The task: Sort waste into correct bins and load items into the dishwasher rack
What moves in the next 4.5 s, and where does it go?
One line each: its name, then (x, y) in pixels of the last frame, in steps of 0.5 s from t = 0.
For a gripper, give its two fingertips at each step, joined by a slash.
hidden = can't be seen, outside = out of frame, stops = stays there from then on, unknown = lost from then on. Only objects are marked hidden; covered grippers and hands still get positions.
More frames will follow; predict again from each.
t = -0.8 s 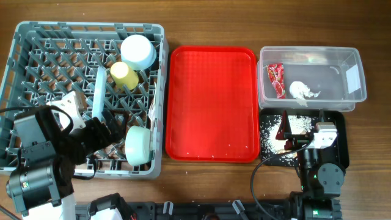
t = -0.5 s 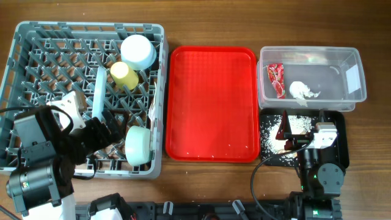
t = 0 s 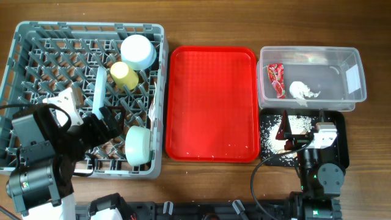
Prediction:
robot's left gripper: (95, 122)/(123, 110) (111, 98)/(142, 104) (90, 105)/(119, 105) (94, 110)/(119, 106) (100, 120)/(124, 112) (95, 117)/(129, 115) (96, 116)/(130, 116) (94, 117)/(129, 116) (91, 117)/(125, 116) (91, 117)/(125, 116)

